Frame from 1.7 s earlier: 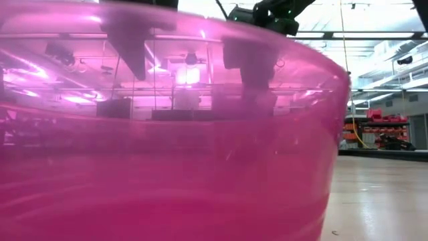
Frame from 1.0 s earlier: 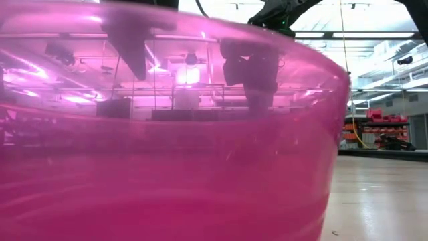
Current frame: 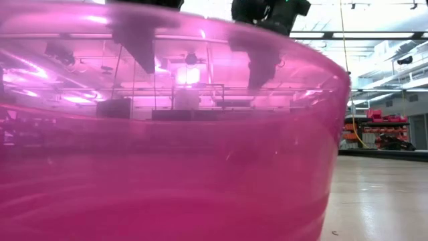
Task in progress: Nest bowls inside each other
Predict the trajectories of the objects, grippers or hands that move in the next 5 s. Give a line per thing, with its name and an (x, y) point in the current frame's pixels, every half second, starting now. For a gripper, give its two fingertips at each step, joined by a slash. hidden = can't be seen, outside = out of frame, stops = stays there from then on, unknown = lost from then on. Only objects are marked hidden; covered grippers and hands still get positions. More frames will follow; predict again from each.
translucent pink bowl: (160, 131) (160, 131) (160, 131) (160, 131) (160, 131) (141, 130) (111, 147) (110, 155) (139, 152) stops
robot's left gripper: (153, 73)/(153, 73) (156, 77)/(156, 73) (149, 84)/(148, 77) (137, 90)/(135, 83) (138, 110)/(135, 102) (119, 145)/(116, 139) (133, 159)/(133, 159) (143, 166)/(143, 166) (161, 162)/(161, 162) (149, 125)/(150, 126) (155, 128)/(156, 128)
robot's right gripper: (252, 92)/(252, 95) (277, 72)/(277, 76) (302, 68)/(299, 71) (340, 80)/(337, 83) (354, 89)/(351, 93) (352, 88)/(349, 92) (349, 87)/(346, 91) stops

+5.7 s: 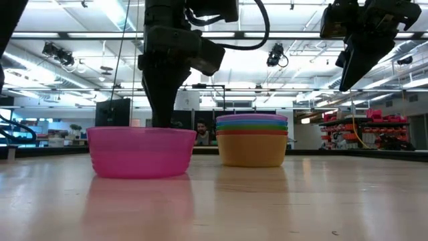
translucent pink bowl: (141, 152) (144, 152) (165, 132) (197, 98) (229, 65) (243, 68) (243, 96) (233, 114) (233, 108) (234, 115) (233, 120)
stack of colorful bowls: (252, 141) (252, 141) (252, 141) (252, 141) (252, 141) (251, 141) (250, 141) (236, 138) (233, 140) stops
robot's left gripper: (164, 128)/(165, 128) (147, 152)/(148, 152) (155, 151)/(155, 151) (171, 120)/(171, 120) (227, 56)/(227, 56) (233, 86)/(233, 86) (228, 108)/(228, 108) (220, 122)/(220, 122) (216, 122)/(216, 122) (218, 120)/(219, 119) (219, 116)/(223, 113)
robot's right gripper: (346, 87)/(343, 91) (346, 87)/(343, 91) (346, 87)/(343, 91) (344, 87)/(341, 90) (343, 87)/(340, 90) (340, 85)/(337, 88) (339, 84)/(336, 88) stops

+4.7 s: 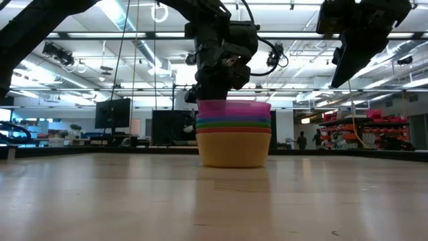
robot's left gripper: (217, 121)/(220, 119) (233, 100)/(237, 96) (262, 46)/(265, 41) (271, 21)/(272, 16) (264, 5)/outside outside outside outside outside outside outside
robot's right gripper: (337, 83)/(335, 87) (337, 83)/(335, 87) (337, 83)/(335, 87) (341, 35)/(334, 43) outside outside outside outside outside outside outside

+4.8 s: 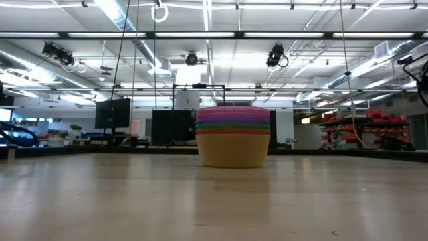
robot's left gripper: outside outside outside outside outside outside outside outside (93, 25)/(86, 19) (94, 39)/(86, 34) (100, 48)/(94, 43)
robot's right gripper: outside outside outside outside outside outside outside outside outside outside (393, 60)/(379, 65)

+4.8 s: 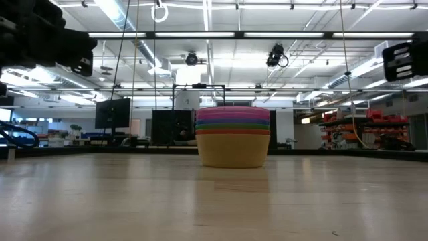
robot's left gripper: (96, 43)/(88, 38) (106, 54)/(101, 50) (111, 59)/(107, 55) (116, 68)/(114, 65) (117, 68)/(115, 66) (117, 68)/(115, 66) (117, 68)/(115, 66) (117, 68)/(115, 66) (117, 69)/(114, 66) (117, 69)/(114, 66) (119, 79)/(117, 76)
robot's right gripper: outside/(420, 48) (361, 75)/(351, 78) (323, 79)/(320, 81) (316, 81)/(315, 82) (318, 90)/(317, 91) (321, 101)/(320, 102) (318, 62)/(316, 65) (325, 46)/(323, 49) (325, 59)/(323, 62) (323, 75)/(322, 77) (321, 87)/(321, 89)

